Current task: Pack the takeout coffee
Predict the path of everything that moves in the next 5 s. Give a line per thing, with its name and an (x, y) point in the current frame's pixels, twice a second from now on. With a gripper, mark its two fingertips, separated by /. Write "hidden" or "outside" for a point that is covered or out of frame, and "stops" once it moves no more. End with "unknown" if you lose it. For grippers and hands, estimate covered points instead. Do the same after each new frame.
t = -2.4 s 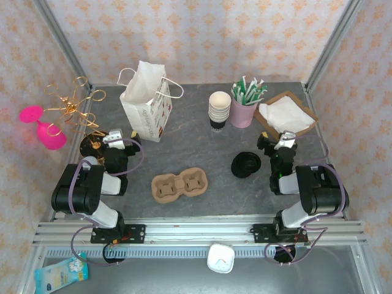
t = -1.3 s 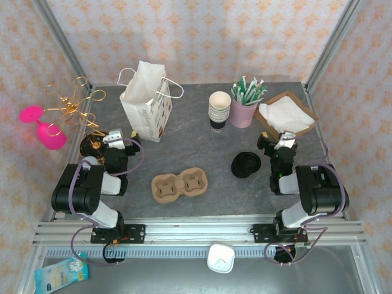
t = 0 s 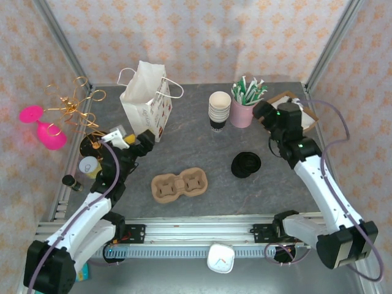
black paper coffee cup: (219, 106) (219, 106) (219, 106) (219, 106) (218, 105) (219, 99) (220, 94) (211, 121) (200, 140) (197, 145) (198, 146)
robot's left gripper: (134, 135)/(149, 129) (167, 132)/(185, 130) (175, 129)/(193, 127) (176, 126)/(194, 124) (176, 126)/(194, 124) (176, 125)/(194, 123) (173, 124)/(192, 123) (166, 129)/(185, 128) (165, 135)/(184, 134) stops
robot's right gripper: (260, 107)/(275, 120) (221, 101)/(236, 110) (226, 100)/(236, 106) (226, 101)/(231, 103) (229, 102)/(230, 102) (231, 96)/(231, 96) (239, 87)/(239, 87) (224, 125)/(224, 125) (210, 138)/(210, 138) (205, 139)/(209, 140) (210, 131)/(224, 134)

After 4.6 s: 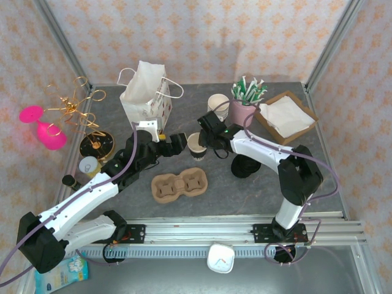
black plastic lid: (249, 162) (249, 162) (249, 162) (249, 162) (248, 162) (248, 162) (248, 157) (248, 149) (245, 145) (239, 144) (238, 143)
robot's left gripper: (165, 136)/(184, 135) (172, 137)/(190, 135) (205, 146)/(222, 147) (207, 147)/(224, 149) (208, 147)/(224, 149) (207, 147)/(224, 149) (207, 145)/(224, 150) (207, 137)/(225, 143) (222, 135)/(236, 138) (225, 137)/(235, 140) (228, 137)/(232, 138)
robot's right gripper: (203, 139)/(210, 140) (220, 131)/(235, 136) (255, 144)/(271, 155) (252, 164)/(262, 172) (253, 166)/(259, 171) (254, 167)/(257, 170) (254, 166)/(256, 168) (255, 157)/(257, 159) (249, 149)/(251, 150) (245, 149)/(247, 150) (245, 149)/(246, 150)

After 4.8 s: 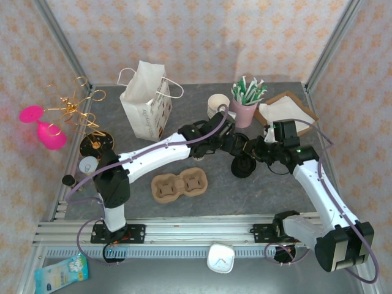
black plastic lid: (238, 144) (237, 142) (228, 123) (224, 105) (228, 92) (231, 92) stops
robot's left gripper: (226, 136)/(233, 138) (227, 136)/(230, 137) (216, 128)/(219, 128) (222, 106)/(222, 104) (226, 96)/(225, 94) (230, 98)/(229, 96) (230, 98)/(230, 96) (230, 97)/(230, 95) stops
robot's right gripper: (245, 149)/(247, 150) (243, 147)/(248, 151) (248, 120)/(260, 130) (248, 106)/(252, 115) (239, 95)/(238, 103) (237, 84)/(237, 91) (232, 85)/(234, 93) (233, 85)/(233, 93) stops

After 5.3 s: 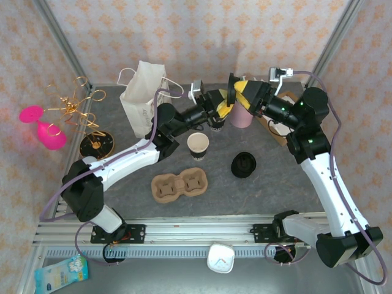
black plastic lid: (232, 89) (218, 92) (202, 114) (198, 131) (197, 139) (197, 141) stops
robot's left gripper: (232, 99)/(230, 93) (198, 99)/(198, 92) (156, 117)/(162, 112) (144, 137)/(152, 133) (141, 141)/(149, 136) (140, 142)/(149, 138) stops
robot's right gripper: (235, 86)/(236, 92) (223, 86)/(228, 92) (199, 113)/(213, 116) (193, 132)/(209, 130) (190, 139)/(205, 136) (191, 142)/(205, 138) (191, 141)/(206, 137) (190, 141)/(205, 138) (192, 142)/(206, 139) stops

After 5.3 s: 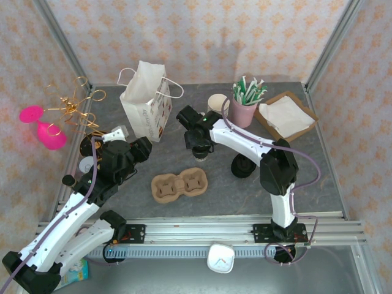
black paper coffee cup: (200, 147) (217, 144) (234, 141) (241, 140) (246, 140) (251, 139) stops
black plastic lid: (200, 142) (217, 139) (234, 136) (241, 135) (246, 135) (251, 135) stops
robot's left gripper: (138, 143)/(147, 139) (139, 144)/(148, 140) (148, 145)/(156, 142) (157, 147)/(166, 144) (156, 145)/(165, 143) (154, 143)/(163, 140) (138, 147)/(148, 143) (131, 162)/(141, 157) stops
robot's right gripper: (193, 143)/(209, 140) (195, 142)/(210, 139) (223, 134)/(239, 134) (246, 133)/(261, 137) (245, 132)/(262, 136) (240, 129)/(261, 133) (207, 140)/(229, 138) (176, 180)/(194, 175) (173, 185)/(188, 182) stops

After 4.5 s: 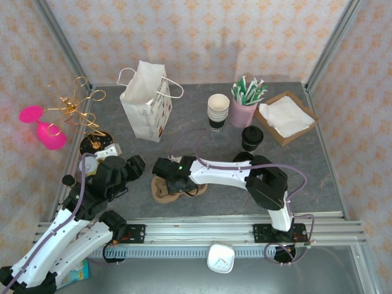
robot's left gripper: (130, 164)/(140, 159) (130, 164)/(140, 159) (130, 164)/(140, 159) (130, 164)/(140, 159) (130, 164)/(140, 159) (136, 171)/(147, 166) (150, 179)/(158, 175) (154, 182)/(161, 179) (157, 181)/(161, 179) (160, 180)/(160, 180) (161, 176)/(162, 176)
robot's right gripper: (174, 187)/(187, 184) (174, 184)/(185, 182) (174, 185)/(186, 182) (175, 184)/(186, 182) (175, 184)/(186, 181) (176, 181)/(187, 179) (177, 179)/(188, 177) (176, 179)/(187, 178) (176, 180)/(188, 179) (176, 180)/(191, 179) (178, 179)/(193, 178)

